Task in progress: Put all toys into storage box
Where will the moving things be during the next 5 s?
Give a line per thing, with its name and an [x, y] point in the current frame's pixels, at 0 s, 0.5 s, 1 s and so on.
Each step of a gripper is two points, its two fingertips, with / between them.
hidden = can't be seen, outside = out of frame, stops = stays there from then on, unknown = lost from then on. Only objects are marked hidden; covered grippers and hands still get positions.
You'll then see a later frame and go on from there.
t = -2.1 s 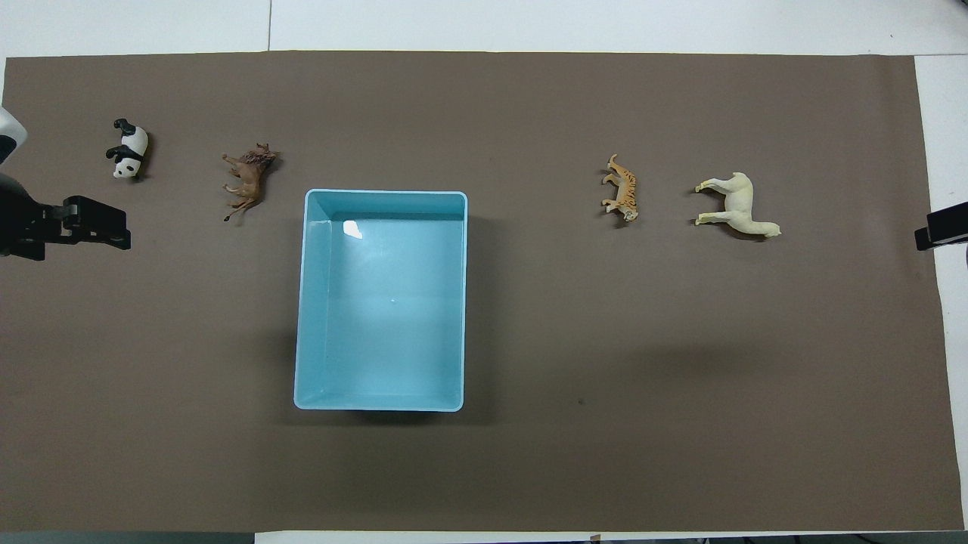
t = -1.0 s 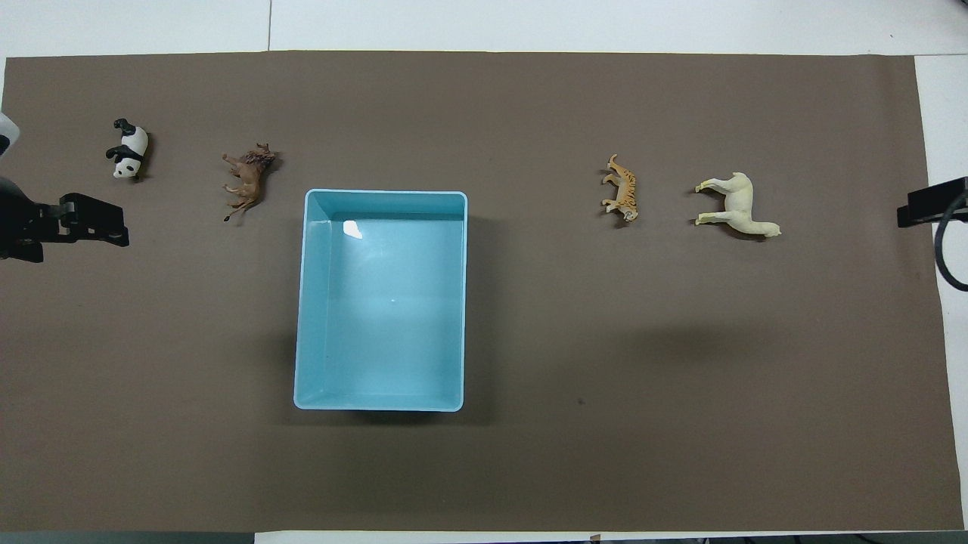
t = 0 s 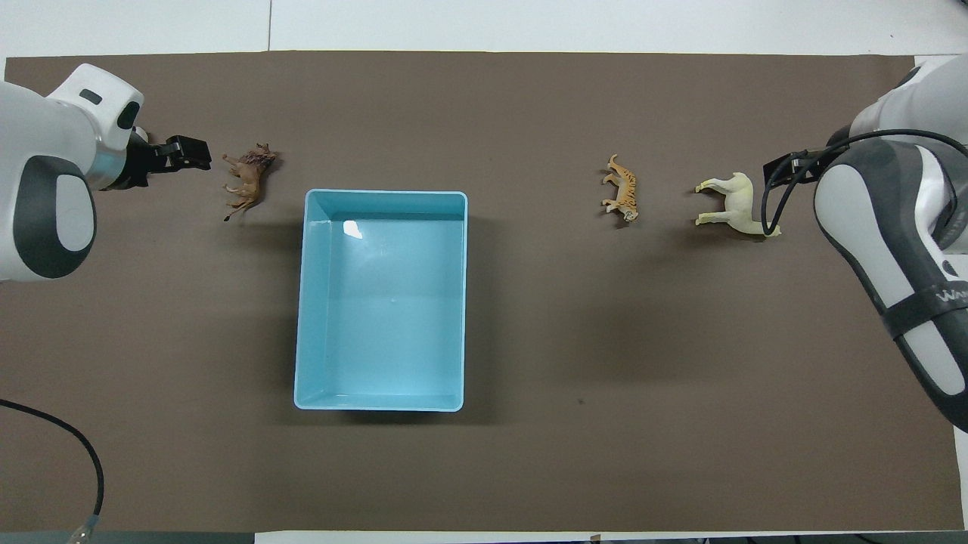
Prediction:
brown toy lion: [250, 178] [250, 178] [250, 178] [249, 178] [240, 177] [234, 181] [349, 237] [373, 295] [380, 310] stops
cream toy llama: [737, 206] [737, 206] [737, 206] [737, 205] [741, 204] [744, 202] [743, 201] [744, 200] [748, 191] [573, 200] [385, 219]
robot's left gripper: [200, 161]/[142, 177] [260, 171]/[208, 182] [269, 178]/[219, 187] [269, 182]/[230, 189] [256, 181]/[238, 185] [228, 176]/[208, 185] [379, 239]/[360, 249] [392, 259]/[341, 286] [225, 207]/[163, 225] [106, 179]/[43, 188] [125, 148]/[67, 155]
robot's right gripper: [832, 178]/[770, 182] [786, 190]/[733, 200] [772, 194]/[720, 208] [765, 197]/[716, 211] [768, 200]/[719, 213] [773, 189]/[723, 202] [776, 185]/[725, 195] [767, 191]/[725, 197] [758, 184]/[731, 188] [665, 162]/[626, 158] [415, 206]/[378, 201]

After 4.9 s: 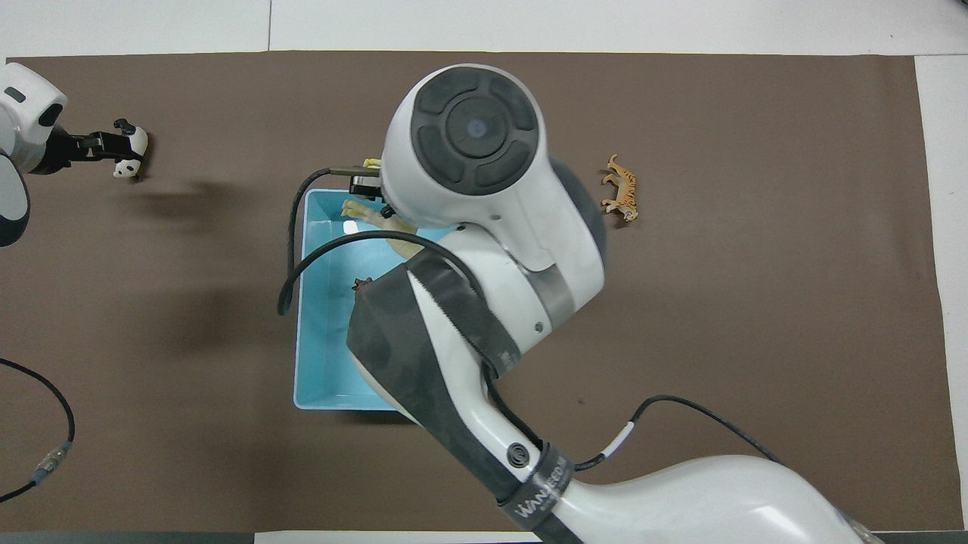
brown toy lion: [380, 310] hidden [363, 332] [363, 332] [363, 332] [363, 332] [363, 332] [361, 336] [357, 346] hidden hidden
toy panda: [129, 150] [129, 150] [129, 150] [123, 153] [122, 153] [154, 160] [287, 223] [378, 300] stops
cream toy llama: [392, 212] [359, 252] [388, 245] stops
orange toy tiger: [622, 190] [622, 190] [622, 190] hidden [622, 190] [622, 190] [622, 190] [622, 190] [586, 195] [476, 210] [365, 224]
robot's left gripper: [122, 151]/[64, 158] [138, 147]/[83, 154] [150, 150]/[97, 156] [135, 144]/[103, 148] [135, 145]/[113, 150] [144, 145]/[119, 154] [332, 221]/[308, 234] [386, 282]/[356, 298] [303, 234]/[242, 259] [199, 223]/[128, 241] [169, 230]/[94, 242]
robot's right gripper: [437, 198]/[398, 193] [388, 233]/[354, 229] [452, 215]/[389, 197] [605, 156]/[544, 139] [653, 177]/[600, 165] [649, 186]/[598, 176] [652, 187]/[603, 176] [647, 189]/[606, 183] [639, 187]/[610, 183] [611, 160]/[575, 155] [389, 193]/[348, 185]

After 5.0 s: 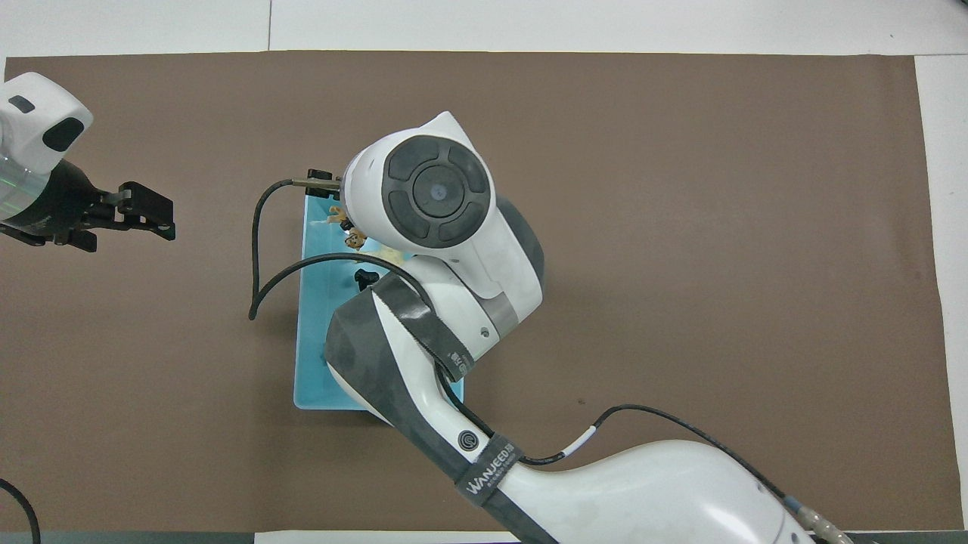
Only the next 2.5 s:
robot's left gripper: [166, 230]/[92, 242] [154, 230]/[79, 239] [135, 244]/[55, 254] [141, 247]/[62, 254] [142, 236]/[64, 244] [138, 235]/[60, 243]
robot's right gripper: [383, 197]/[342, 190] [391, 214]/[325, 192] [582, 119]/[511, 102] [812, 128]/[741, 133] [882, 227]/[804, 233] [962, 224]/[878, 231]

